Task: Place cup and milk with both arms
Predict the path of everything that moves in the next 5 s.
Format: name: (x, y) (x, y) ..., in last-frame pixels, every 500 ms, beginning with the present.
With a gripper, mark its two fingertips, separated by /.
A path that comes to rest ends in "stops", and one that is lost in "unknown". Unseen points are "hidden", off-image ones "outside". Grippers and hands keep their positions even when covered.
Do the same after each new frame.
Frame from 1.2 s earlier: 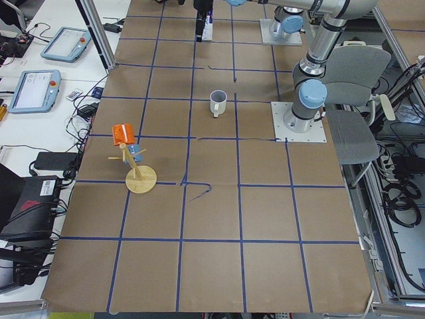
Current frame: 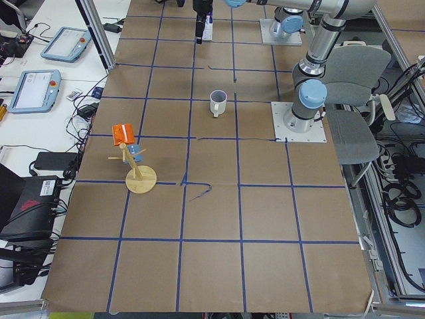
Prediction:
white mug: (218, 103) (218, 103) (218, 103) (218, 103) (218, 103) (218, 103) (217, 102) (216, 100) (215, 96) (217, 81) (219, 65)
blue and white milk carton: (206, 25) (206, 25) (206, 25) (206, 24) (205, 22) (205, 20) (205, 19) (205, 19) (205, 18) (203, 16) (201, 14)
left gripper: (199, 44)/(200, 40) (200, 42)/(201, 38) (201, 41)/(202, 37) (206, 54)/(207, 50) (212, 74)/(213, 70) (218, 93)/(219, 89) (218, 96)/(218, 92) (216, 94)/(215, 90) (215, 90)/(213, 86) (216, 74)/(214, 71) (218, 57)/(215, 55)

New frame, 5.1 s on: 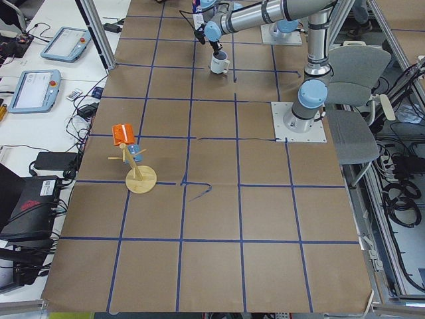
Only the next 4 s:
blue and white milk carton: (201, 14) (206, 21) (212, 29) (213, 35) (214, 39) (214, 44) stops
left gripper: (218, 55)/(215, 53) (211, 54)/(209, 51) (205, 52)/(203, 49) (205, 49)/(204, 45) (209, 46)/(209, 42) (212, 42)/(213, 38) (206, 41)/(207, 37) (201, 40)/(202, 36) (198, 39)/(199, 35)
right gripper: (202, 4)/(202, 1) (207, 12)/(207, 9) (212, 19)/(212, 16) (214, 25)/(214, 22) (214, 30)/(214, 27) (214, 34)/(214, 31) (212, 32)/(212, 29) (210, 30)/(210, 26) (209, 29)/(209, 25)

